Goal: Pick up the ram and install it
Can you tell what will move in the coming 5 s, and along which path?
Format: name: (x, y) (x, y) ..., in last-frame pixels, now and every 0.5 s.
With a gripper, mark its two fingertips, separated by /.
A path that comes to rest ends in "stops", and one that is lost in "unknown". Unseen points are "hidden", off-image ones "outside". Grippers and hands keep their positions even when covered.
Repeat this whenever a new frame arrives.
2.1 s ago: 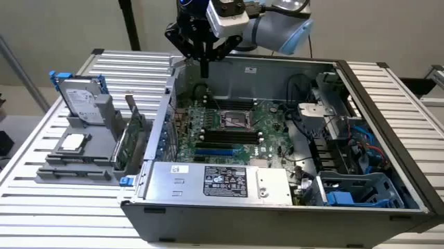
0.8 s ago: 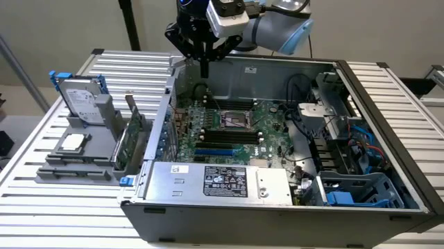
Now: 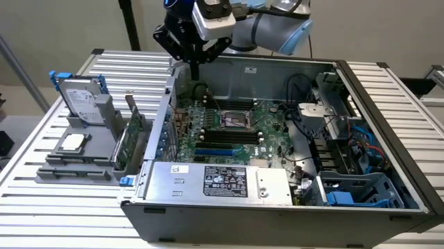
gripper: (196, 77)/(196, 77) (184, 80)/(184, 80) (171, 83)/(171, 83) (157, 86)/(157, 86) (144, 89)/(144, 89) (130, 92)/(130, 92) (117, 95)/(117, 95) (104, 98)/(104, 98) (91, 100)/(91, 100) (79, 103)/(79, 103) (68, 105)/(68, 105)

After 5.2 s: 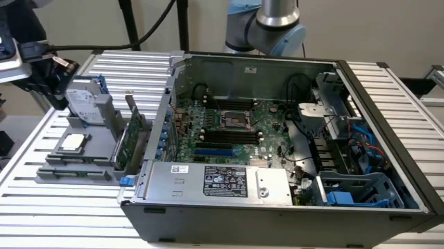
gripper: (63, 106)/(63, 106) (51, 109)/(51, 109) (46, 110)/(46, 110) (46, 110)/(46, 110) (46, 110)/(46, 110) (46, 110)/(46, 110) (45, 112)/(45, 112) (46, 113)/(46, 113) (46, 115)/(46, 115) stops

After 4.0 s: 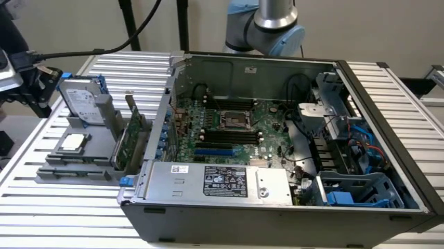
gripper: (46, 115)/(46, 115) (47, 116)/(47, 116) (48, 118)/(48, 118) (48, 119)/(48, 119) (48, 120)/(48, 120) (49, 122)/(49, 122) (49, 123)/(49, 123) (50, 125)/(50, 125) (50, 126)/(50, 126) stops

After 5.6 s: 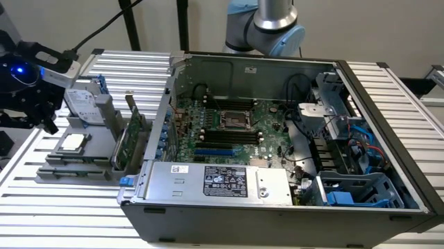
gripper: (52, 131)/(52, 131) (52, 132)/(52, 132) (53, 134)/(53, 134) (53, 135)/(53, 135) (54, 137)/(54, 137) (54, 139)/(54, 139) (53, 142)/(53, 142) (53, 147)/(53, 147) (57, 151)/(57, 151) (67, 134)/(47, 169) (69, 138)/(50, 173)

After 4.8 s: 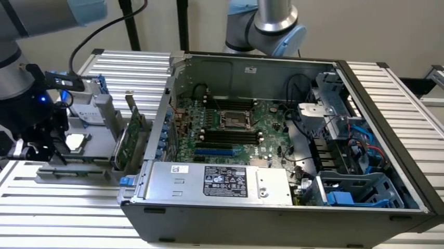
gripper: (68, 136)/(48, 172) (70, 139)/(51, 175) (72, 142)/(55, 178) (74, 145)/(57, 180) (76, 147)/(59, 183) (77, 150)/(61, 185) (79, 152)/(63, 187) stops

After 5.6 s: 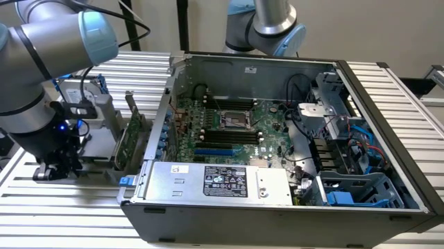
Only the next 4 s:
gripper: (79, 153)/(64, 188) (79, 154)/(64, 189) (80, 154)/(65, 189) (75, 174)/(75, 174) (75, 174)/(75, 174) (75, 174)/(75, 174) (75, 174)/(75, 174) (74, 173)/(74, 173) (72, 170)/(72, 170)

